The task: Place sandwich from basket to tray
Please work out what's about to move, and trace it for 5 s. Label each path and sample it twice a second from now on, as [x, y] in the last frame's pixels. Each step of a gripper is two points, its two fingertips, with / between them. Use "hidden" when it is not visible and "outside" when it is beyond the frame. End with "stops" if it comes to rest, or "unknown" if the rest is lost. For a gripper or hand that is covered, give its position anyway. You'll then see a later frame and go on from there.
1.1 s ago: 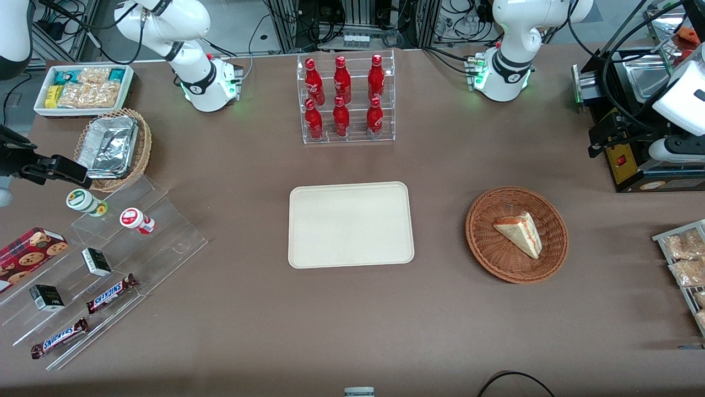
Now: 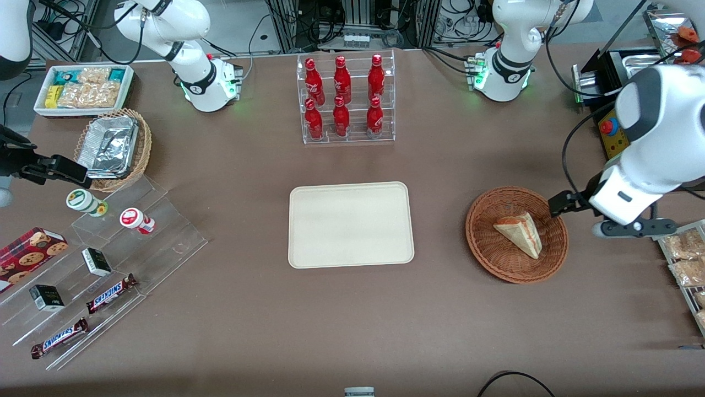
triangular sandwich: [521, 234] [521, 234] [521, 234] [521, 234] [521, 234] [523, 232] [510, 228] [453, 224] [385, 222] [354, 220] [346, 218]
gripper: [554, 213]/[593, 212] [532, 230]/[563, 220] [525, 226]/[551, 212] [515, 230]/[538, 214] [511, 233]/[531, 218] [516, 233]/[523, 226] [521, 215]/[526, 212] [444, 209]/[451, 207] [379, 207]/[385, 207] [346, 209]/[351, 209] [344, 207]/[348, 208]

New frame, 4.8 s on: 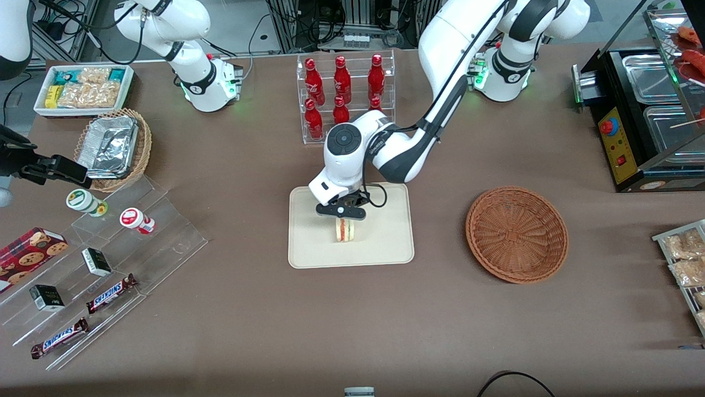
gripper: [343, 207]/[348, 208] [345, 209]/[350, 209] [347, 210]/[352, 210] [343, 209]/[357, 211] [332, 209]/[362, 212] [358, 212]/[393, 210] [444, 214]/[483, 205] [514, 200]/[557, 193] [565, 181]/[611, 178] [586, 166]/[633, 164] [595, 155]/[642, 153]

